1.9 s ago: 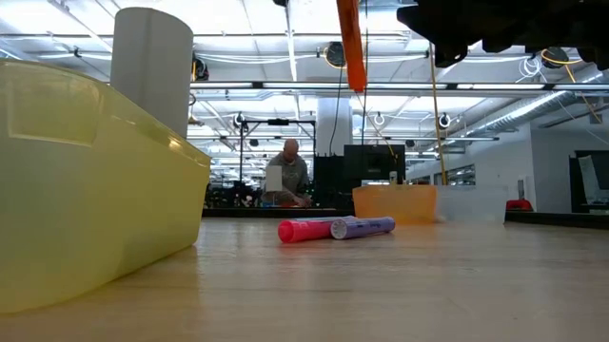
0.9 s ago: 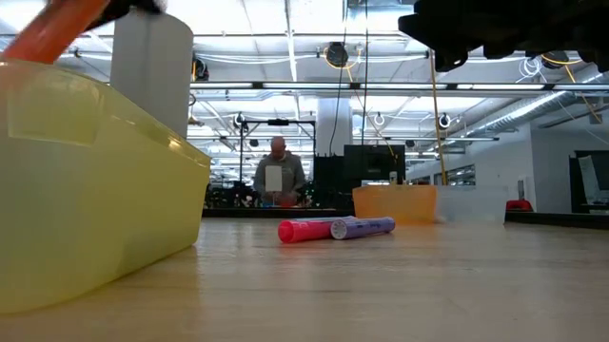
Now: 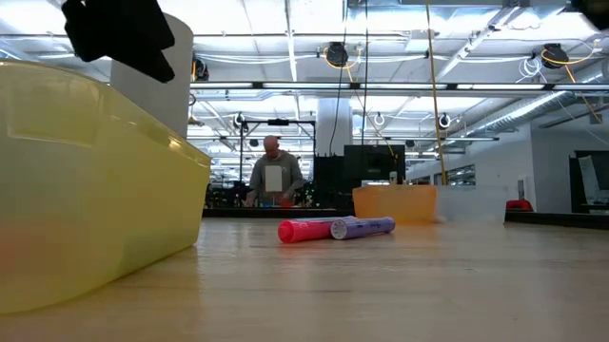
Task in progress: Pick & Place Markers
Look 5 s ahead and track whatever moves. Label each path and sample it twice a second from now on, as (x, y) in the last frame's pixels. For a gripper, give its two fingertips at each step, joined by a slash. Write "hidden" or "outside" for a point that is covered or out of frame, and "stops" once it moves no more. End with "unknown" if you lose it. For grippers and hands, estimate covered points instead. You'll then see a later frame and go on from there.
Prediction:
orange marker: hidden hidden hidden hidden hidden hidden (525, 231) (496, 228) (462, 226) (459, 226) (404, 85)
robot's left gripper: (171, 79)/(169, 48) (198, 94)/(200, 73) (220, 102)/(219, 91) (220, 105)/(219, 93) (229, 100)/(230, 86) (245, 93)/(249, 78) (246, 92)/(251, 77) (257, 77)/(261, 57) (266, 69)/(270, 48) (270, 73)/(276, 53) (281, 79)/(282, 70)
robot's right gripper: outside/(602, 40) outside outside outside outside outside (526, 181)/(526, 181) (513, 177)/(491, 170) (493, 241)/(476, 234) (512, 254)/(507, 252) (412, 95)/(409, 97)

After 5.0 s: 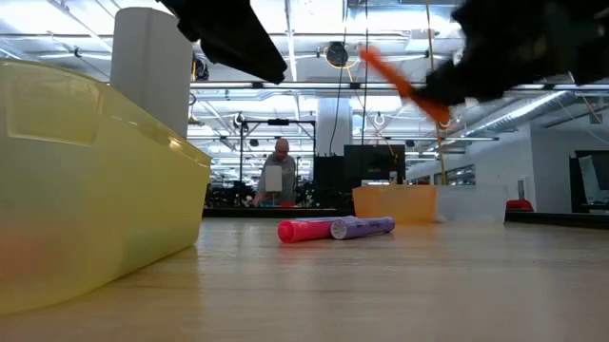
orange marker: (404, 85) (419, 2) (393, 3) (379, 2) (376, 2) (373, 3) (356, 1) (215, 40) (88, 109) (27, 260) (27, 260)
robot's left gripper: (281, 79)/(282, 70) (336, 15)/(342, 1) outside outside outside outside outside (212, 24)/(211, 12) (139, 108)/(134, 75) (190, 89)/(188, 43) outside
robot's right gripper: (412, 95)/(409, 97) outside outside outside outside outside outside/(348, 4) (352, 38)/(350, 51) (350, 35)/(350, 48) (384, 144)/(377, 139) (389, 202)/(379, 195)

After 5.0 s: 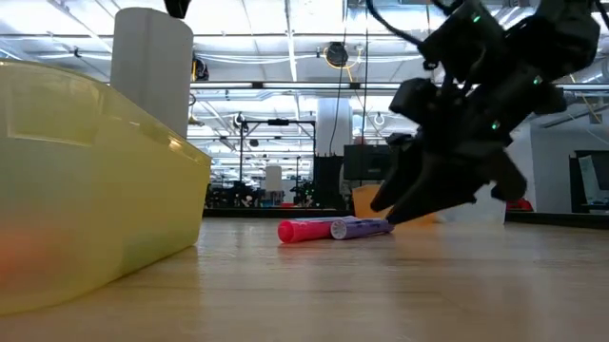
purple marker: (363, 227) (364, 227) (393, 207) (418, 62) (437, 3) (438, 3) (436, 3) hidden hidden hidden hidden
pink marker: (315, 230) (297, 228) (253, 222) (228, 220) (210, 218) (200, 217) (193, 216) (192, 216) (199, 216) (206, 217) (212, 218)
blue marker: (320, 224) (303, 223) hidden hidden hidden hidden hidden hidden hidden hidden hidden
robot's left gripper: outside outside (261, 7)/outside (284, 15)/outside outside outside outside outside (154, 17)/outside (157, 91)/(160, 57) (202, 125)/(218, 124)
robot's right gripper: (389, 202)/(379, 195) (400, 247)/(393, 242) (401, 203)/(397, 203) outside/(392, 1) outside outside outside outside/(400, 7) outside/(396, 18) (407, 1)/(396, 20) (397, 19)/(390, 36)

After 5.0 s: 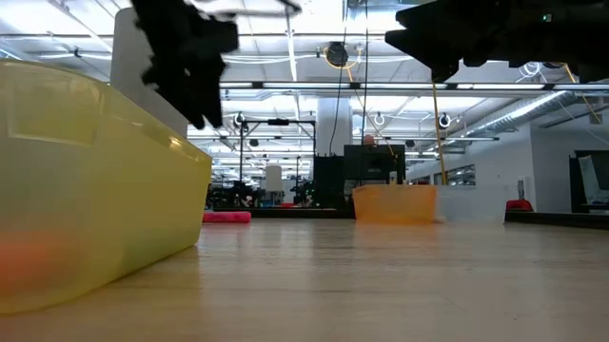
pink marker: (212, 218) (224, 219) (237, 220) (255, 222) (278, 224) (289, 225) (276, 217) (198, 159) (85, 73) hidden hidden
blue marker: hidden hidden hidden (184, 214) (185, 214) (185, 214) (188, 214) (192, 215) (197, 216) (204, 216) (214, 217)
robot's left gripper: (202, 125)/(218, 124) (227, 187)/(240, 188) (216, 219)/(227, 223) (238, 176)/(251, 167) (257, 177)/(271, 173) (261, 251)/(277, 256) (264, 253)/(267, 255) (218, 83)/(220, 77) outside (29, 160)/(56, 146) (98, 129)/(106, 96)
robot's right gripper: (397, 19)/(390, 36) (397, 25)/(390, 41) (398, 25)/(390, 41) (397, 25)/(390, 41) (397, 22)/(390, 38) (397, 24)/(390, 40) (397, 25)/(390, 42) (397, 31)/(390, 47) (397, 27)/(390, 44) stops

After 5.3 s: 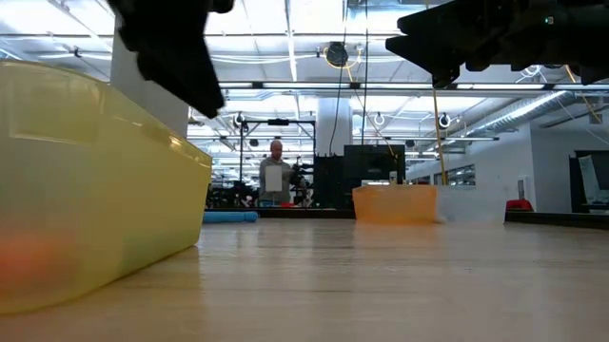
blue marker: (221, 218) (237, 218) (260, 220) (294, 222) (310, 222) hidden hidden hidden hidden hidden hidden
robot's left gripper: (212, 118)/(217, 109) (259, 141)/(268, 137) (261, 169)/(268, 169) (263, 256)/(269, 259) (264, 250)/(268, 252) (283, 183)/(285, 181) (137, 74)/(142, 64) (7, 110)/(26, 89) outside outside (124, 2)/outside
robot's right gripper: (397, 25)/(390, 42) (397, 26)/(390, 43) (397, 27)/(390, 44) (397, 26)/(390, 43) (397, 27)/(390, 44) (397, 27)/(390, 44) (397, 28)/(390, 44) (399, 20)/(391, 38) outside outside outside

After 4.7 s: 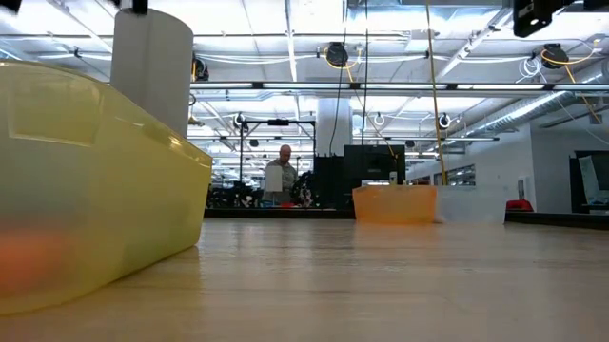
robot's left gripper: outside (118, 19)/(84, 0) (132, 46)/(105, 31) stops
robot's right gripper: outside outside/(530, 1) (574, 16)/(535, 37) (604, 21)/(553, 45) stops

